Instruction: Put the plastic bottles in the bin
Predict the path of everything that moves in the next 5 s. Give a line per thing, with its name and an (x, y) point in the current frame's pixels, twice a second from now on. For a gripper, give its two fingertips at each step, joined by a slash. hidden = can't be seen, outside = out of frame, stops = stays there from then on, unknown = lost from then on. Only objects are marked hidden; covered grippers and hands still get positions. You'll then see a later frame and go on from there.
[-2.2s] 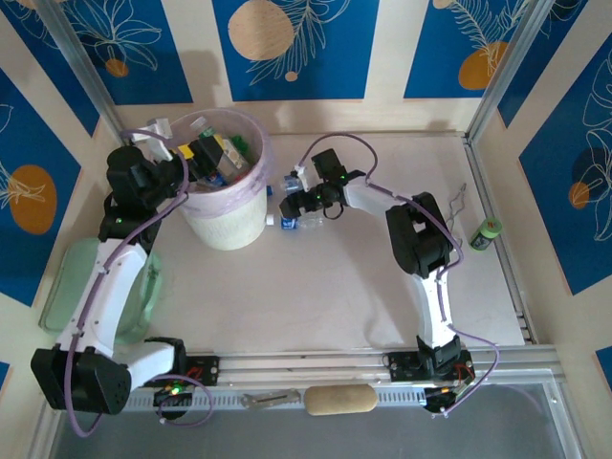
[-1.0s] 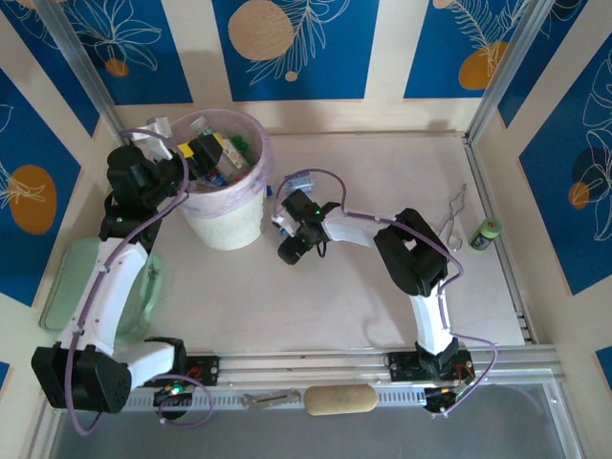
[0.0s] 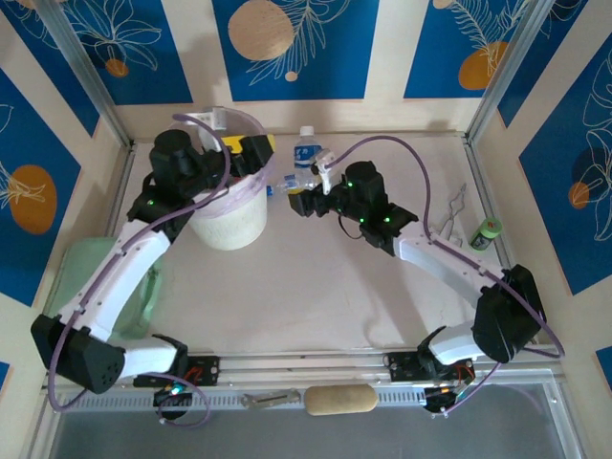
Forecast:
clear bottle with white cap: (307, 162) (301, 159) (295, 157) (290, 153) (261, 137) (210, 124) (186, 136) (182, 153) (180, 157) stops
robot's left gripper: (246, 138)/(271, 138) (278, 143)/(297, 141) (289, 141)/(303, 139) (296, 143)/(307, 142) (281, 136)/(293, 136) (196, 98)/(218, 98) (171, 117)/(197, 117) (176, 131)/(204, 131) (163, 126)/(203, 125) (200, 143)/(228, 139) (197, 156)/(226, 154)
robot's right gripper: (291, 191)/(312, 175) (282, 185)/(303, 165) (275, 189)/(293, 168) (271, 184)/(289, 162) (270, 185)/(289, 161) (281, 182)/(304, 158) (283, 184)/(307, 162) (285, 185)/(309, 164) (289, 177)/(314, 158) (287, 161)/(311, 153) (278, 161)/(300, 157)

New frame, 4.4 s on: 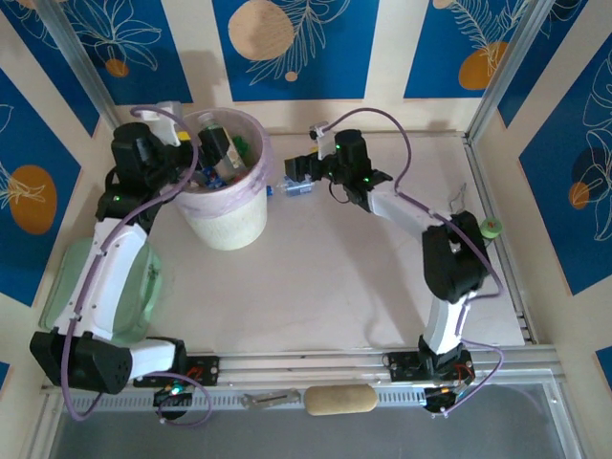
clear bottle with blue cap: (292, 187) (292, 187) (291, 191) (290, 199) (290, 206) (290, 207) (290, 208) (290, 208) (290, 208) (295, 197) (286, 174)
robot's left gripper: (191, 134)/(223, 130) (199, 153)/(227, 152) (196, 153)/(225, 151) (196, 152)/(225, 148) (196, 152)/(225, 148) (196, 149)/(224, 144) (207, 144)/(234, 139) (208, 144)/(235, 140) (208, 144)/(235, 140) (209, 144)/(236, 139) (247, 146)/(273, 144)
robot's right gripper: (288, 161)/(313, 151) (279, 160)/(302, 156) (279, 176)/(301, 172) (281, 204)/(305, 191) (286, 222)/(305, 204) (291, 211)/(306, 199) (294, 189)/(314, 176) (286, 211)/(308, 197) (290, 221)/(307, 208) (296, 212)/(309, 203) (296, 164)/(312, 154)

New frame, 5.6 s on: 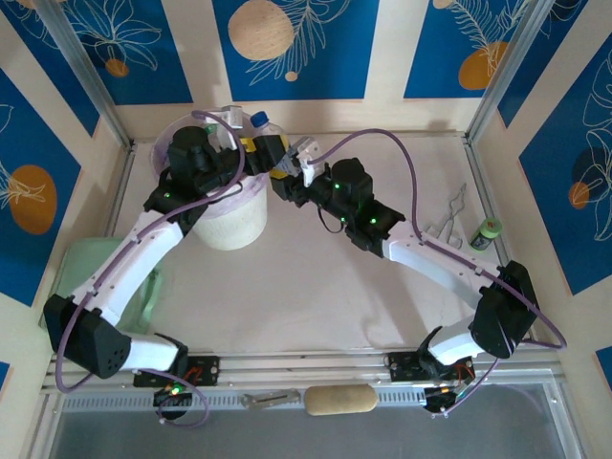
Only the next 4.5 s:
clear bottle with white cap: (179, 159) (179, 159) (179, 159) (179, 159) (179, 159) (179, 159) (179, 159) (184, 159) (191, 160) (199, 161)
clear bottle with blue cap: (276, 146) (274, 148) (239, 128) (206, 119) (223, 137) (237, 142) (242, 141) (246, 139) (253, 137) (260, 134)
white bin with purple liner: (215, 180) (215, 180) (215, 180) (215, 180) (215, 180) (215, 180) (215, 180) (219, 179) (227, 177) (234, 174)
pale green plastic lid: (101, 291) (101, 291) (101, 291) (101, 291) (101, 291) (101, 291) (101, 291) (104, 287) (107, 280) (111, 273)
robot's left gripper: (266, 141)/(286, 140) (275, 139)/(283, 139) (234, 113)/(245, 112) (198, 107)/(210, 104) (215, 126)/(229, 120) (192, 127)/(222, 119) (128, 164)/(166, 151) (95, 225)/(124, 199) (142, 226)/(174, 214) (158, 215)/(191, 209)
robot's right gripper: (274, 170)/(290, 157) (269, 173)/(288, 157) (278, 174)/(307, 153) (300, 169)/(329, 154) (302, 170)/(332, 155) (304, 169)/(334, 155) (355, 169)/(389, 164) (389, 192)/(423, 193) (394, 209)/(425, 209) (390, 212)/(421, 212)

